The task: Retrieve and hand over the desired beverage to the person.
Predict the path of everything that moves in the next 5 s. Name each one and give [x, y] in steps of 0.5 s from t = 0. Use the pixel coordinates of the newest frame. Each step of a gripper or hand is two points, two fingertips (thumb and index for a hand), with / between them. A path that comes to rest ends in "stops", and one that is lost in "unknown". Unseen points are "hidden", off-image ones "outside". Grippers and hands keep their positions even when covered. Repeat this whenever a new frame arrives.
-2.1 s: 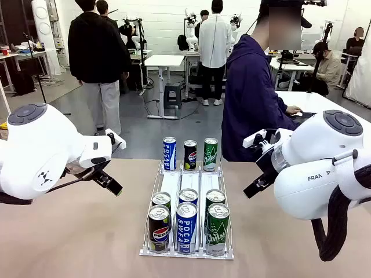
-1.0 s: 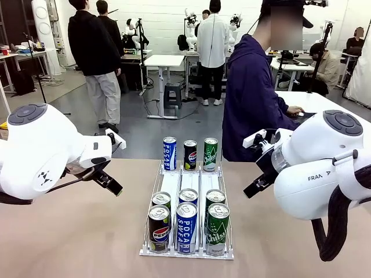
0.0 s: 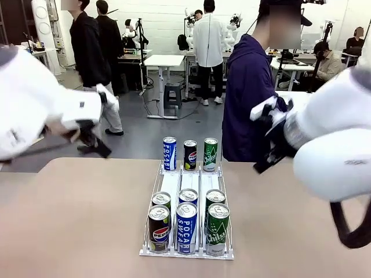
black serving tray: hidden [317, 126] [309, 124] [302, 123] [294, 121] [284, 119] [262, 119] [229, 117] [204, 114] [199, 111] [189, 115]
hand on the left: outside [334, 135]/[336, 140] [322, 131]/[324, 136] [310, 127]/[312, 133] [292, 123]/[294, 130] [267, 120]/[270, 125] [234, 116]/[236, 121] [195, 113]/[196, 118] [168, 107]/[166, 114] [159, 105]/[154, 110] [143, 109]/[138, 114]
hand on the right: outside [297, 114]/[304, 112] [292, 111]/[297, 109] [286, 109]/[291, 107] [288, 108]/[293, 106] [293, 108]/[299, 107] [285, 113]/[290, 113] [257, 115]/[263, 117] [242, 114]/[246, 118] [244, 112]/[248, 118] [234, 112]/[239, 118]
robot's left gripper: [109, 152]/[91, 135] [103, 109]/[82, 90] [97, 109]/[81, 98] [27, 87]/[28, 97] [5, 78]/[0, 91] stops
robot's right gripper: [279, 151]/[257, 167] [304, 87]/[276, 105] [312, 96]/[288, 105] outside/[369, 76] outside outside stops

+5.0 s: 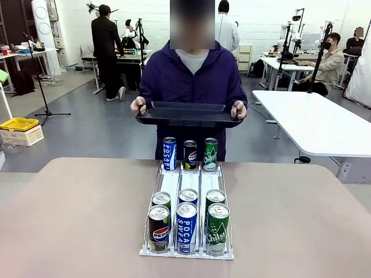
green Chilsung cider can: [210, 155] [210, 155] [210, 155] [210, 155] [210, 155] [210, 155] [210, 155] [213, 125] [216, 93] [216, 96] [212, 130]
hand on the left: [143, 109]/[138, 114] [139, 117]/[133, 122] [141, 114]/[135, 120] [148, 111]/[143, 118] [153, 112]/[149, 118] [152, 116]/[148, 121] stops
hand on the right: [234, 112]/[239, 118] [230, 117]/[236, 121] [230, 116]/[236, 120] [232, 115]/[238, 120] [231, 115]/[237, 122] [222, 119]/[231, 126] [210, 135]/[219, 144] [212, 107]/[219, 115] [215, 74]/[223, 82] [216, 76]/[223, 85] [210, 111]/[218, 122]

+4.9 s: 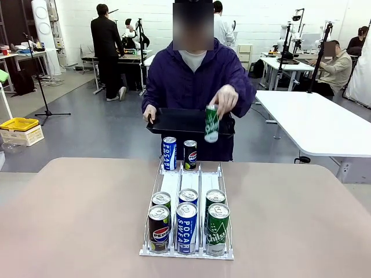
green Chilsung cider can: [212, 123] [211, 155] stops
hand on the left: [154, 118]/[150, 123] [153, 118]/[150, 123] [151, 120]/[148, 124] [149, 117]/[145, 122] [147, 114]/[142, 120] [147, 116]/[141, 122] [152, 113]/[145, 119] [156, 111]/[147, 117] stops
hand on the right: [210, 105]/[219, 115] [209, 137]/[216, 148] [212, 131]/[225, 140] [220, 118]/[229, 126] [227, 108]/[232, 115] [228, 109]/[235, 118] [230, 107]/[235, 114] outside outside outside outside
robot's right gripper: outside outside outside [361, 103]/[350, 92] [263, 140]/[228, 136] [261, 167]/[224, 164] [262, 167]/[225, 164] [254, 186]/[217, 190] [243, 205]/[207, 210] [238, 216]/[203, 218] [235, 212]/[202, 213]

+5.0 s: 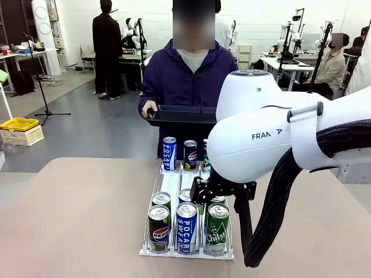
black serving tray: [191, 116] [191, 116] [191, 116] [191, 117] [190, 117] [189, 116] [189, 121] [187, 139] [187, 144] stops
green Chilsung cider can: [217, 229] [217, 229] [219, 230] [223, 197] [226, 163] [226, 117] [221, 98] stops
green Chilsung cider can: [214, 214] [214, 214] [214, 214] [215, 220] [216, 226] [217, 229] stops
hand on the left: [156, 109]/[146, 116] [156, 109]/[146, 116] [156, 109]/[146, 116] [156, 109]/[146, 116] [156, 109]/[146, 116] [154, 107]/[144, 115] [148, 106]/[141, 120] [142, 121]/[134, 140] [138, 123]/[131, 143] [136, 127]/[128, 146] [135, 128]/[127, 146]
hand on the right: outside outside outside outside outside [234, 103]/[240, 114] [237, 104]/[242, 123] [242, 120]/[243, 145] [243, 125]/[244, 151] stops
robot's right gripper: [235, 212]/[202, 213] [228, 218]/[212, 219] [224, 226]/[220, 226] [232, 224]/[212, 225] [240, 183]/[215, 185] [244, 103]/[217, 104] [238, 87]/[213, 88] [237, 86]/[211, 87] [237, 87]/[212, 87] [237, 87]/[212, 87] [235, 89]/[210, 89]

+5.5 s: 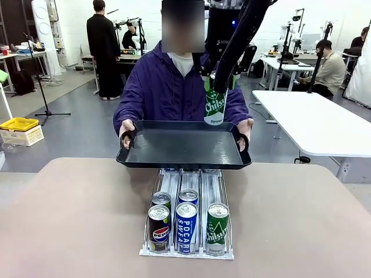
black serving tray: [184, 145] [187, 142] [187, 140] [187, 140] [188, 142] [190, 135] [192, 118] [194, 113] [191, 119] [189, 123] [189, 123]
green Chilsung cider can: [217, 98] [212, 111] [209, 126] [211, 131] [211, 135] [212, 127] [212, 109] [211, 105] [207, 111] [204, 115] [205, 116]
hand on the left: [133, 129]/[126, 147] [136, 126]/[129, 144] [137, 125]/[130, 139] [139, 125]/[131, 138] [141, 126]/[133, 141] [144, 118]/[136, 133] [152, 104]/[144, 117] [156, 103]/[149, 111] [154, 110]/[148, 118] [153, 116]/[147, 123] [153, 117]/[147, 124]
hand on the right: [240, 126]/[242, 149] [243, 123]/[245, 146] [244, 123]/[245, 145] [243, 125]/[245, 147] [244, 126]/[245, 149] [246, 120]/[246, 141] [247, 107]/[243, 123] [241, 105]/[239, 118] [233, 112]/[233, 123] [227, 115]/[229, 126] [228, 116]/[229, 126]
robot's right gripper: [229, 89]/[208, 90] [224, 101]/[206, 101] [221, 117]/[204, 117] [226, 120]/[201, 120] [228, 116]/[199, 116] [228, 113]/[199, 113] [257, 83]/[219, 82] [302, 105]/[261, 103] [304, 114]/[264, 112] [304, 113]/[264, 111] [349, 65]/[330, 47]

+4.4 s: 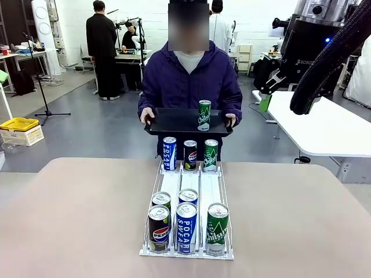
black Pepsi can: [190, 155] [190, 155] [190, 155] [190, 155] [190, 155] [190, 155] [190, 152] [189, 135] [188, 118] [188, 125] [188, 145]
hand on the left: [153, 116]/[147, 123] [153, 117]/[147, 124] [152, 118]/[147, 125] [148, 117]/[145, 127] [176, 127]/[170, 134] [194, 136]/[185, 141] [197, 139]/[186, 144] [196, 121]/[184, 126] [195, 103]/[183, 108] [195, 111]/[183, 117] [195, 133]/[184, 139]
robot's right gripper: [304, 113]/[264, 111] [326, 78]/[299, 65] outside outside stops

